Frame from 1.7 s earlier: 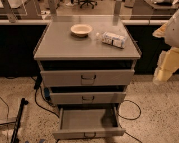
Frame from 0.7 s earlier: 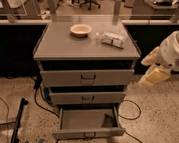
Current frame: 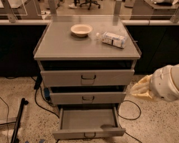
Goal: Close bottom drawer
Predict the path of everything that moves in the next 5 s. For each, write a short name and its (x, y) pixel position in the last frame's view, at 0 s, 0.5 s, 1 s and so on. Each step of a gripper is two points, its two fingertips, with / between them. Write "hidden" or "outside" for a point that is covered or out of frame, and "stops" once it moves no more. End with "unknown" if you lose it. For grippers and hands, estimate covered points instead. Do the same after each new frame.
white gripper with yellow fingers: (131, 90)/(131, 94) (129, 90)/(129, 94) (130, 86)/(130, 106) (131, 83)/(132, 126) (125, 91)/(127, 138) (117, 101)/(118, 140) (109, 111)/(108, 130) (109, 118)/(109, 121) (109, 119)/(109, 122) (110, 121)/(110, 124) (113, 124)/(113, 127)

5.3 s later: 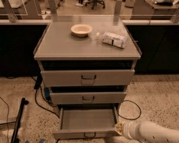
gray bottom drawer with black handle: (89, 122) (89, 122) (89, 122) (89, 122) (89, 122) (89, 122) (89, 122) (89, 122) (89, 122) (89, 117) (89, 112)
white gripper with yellow fingers: (115, 126)/(115, 129) (114, 128)/(114, 130) (112, 129)/(112, 132) (109, 132)/(108, 134) (107, 135)/(106, 137) (106, 136)/(105, 138) (105, 134)/(105, 136) (105, 134)/(105, 136) (105, 134)/(105, 136) (106, 125)/(104, 141) (103, 119)/(102, 132)

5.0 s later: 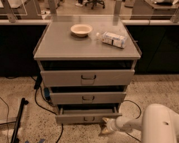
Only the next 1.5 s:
gray bottom drawer with black handle: (89, 112) (88, 109) (88, 108) (88, 107)
white gripper with yellow fingers: (103, 119)/(102, 132) (99, 114)/(99, 119) (100, 111)/(100, 123) (100, 110)/(102, 127)

